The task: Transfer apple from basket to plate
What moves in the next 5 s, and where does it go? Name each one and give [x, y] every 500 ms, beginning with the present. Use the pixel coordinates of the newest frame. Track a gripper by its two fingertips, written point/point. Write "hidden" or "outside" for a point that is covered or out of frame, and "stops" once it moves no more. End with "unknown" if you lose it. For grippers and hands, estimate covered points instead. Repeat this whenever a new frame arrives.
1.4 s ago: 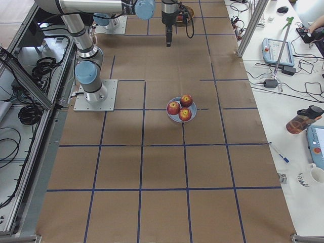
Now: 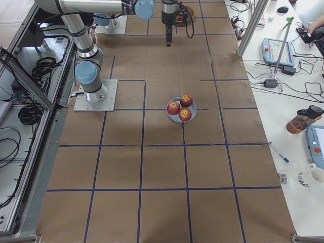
robot's left gripper: outside outside outside outside [180, 1]/[177, 6] [184, 8]/[181, 13] [186, 12]/[183, 17] [185, 16]/[182, 20] [182, 17]/[181, 19] [184, 13]/[182, 16] [185, 23]/[184, 26]

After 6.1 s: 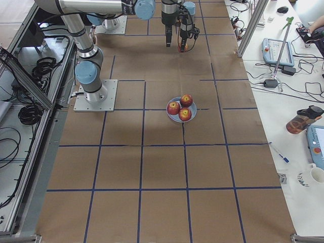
robot's left gripper: [183, 48]/[182, 52] [182, 51]/[181, 55] [182, 49]/[181, 55] [183, 34]/[181, 41] [175, 4]/[174, 11] outside/[173, 5] outside/[173, 5] outside/[175, 1] outside outside/[173, 0] outside/[172, 0]
robot's right gripper: [168, 37]/[168, 46] [168, 37]/[168, 47] [168, 37]/[168, 47] [168, 37]/[168, 47] [169, 36]/[169, 46] [173, 30]/[173, 39] [176, 28]/[175, 36] [176, 35]/[176, 42] [177, 44]/[177, 52] [179, 49]/[179, 57] [180, 51]/[180, 57]

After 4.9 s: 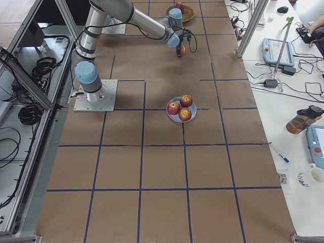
red-yellow apple: [181, 51] [182, 53] [183, 56] [184, 58] [184, 84] [183, 96] [183, 100] stops
robot's right gripper: [180, 50]/[179, 57] [182, 50]/[182, 55] [185, 49]/[185, 54] [183, 67]/[184, 72] [183, 89]/[184, 95] [183, 98]/[184, 105] [181, 100]/[182, 107] [181, 99]/[182, 108] [183, 93]/[184, 105] [183, 66]/[185, 78] [179, 43]/[180, 54]

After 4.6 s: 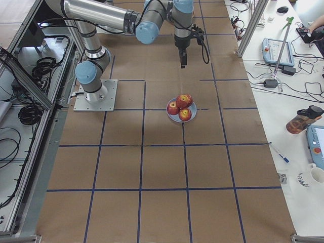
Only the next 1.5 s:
robot's right gripper: [181, 58]/[183, 70] [178, 39]/[178, 50] [172, 33]/[172, 44] [171, 33]/[171, 43]

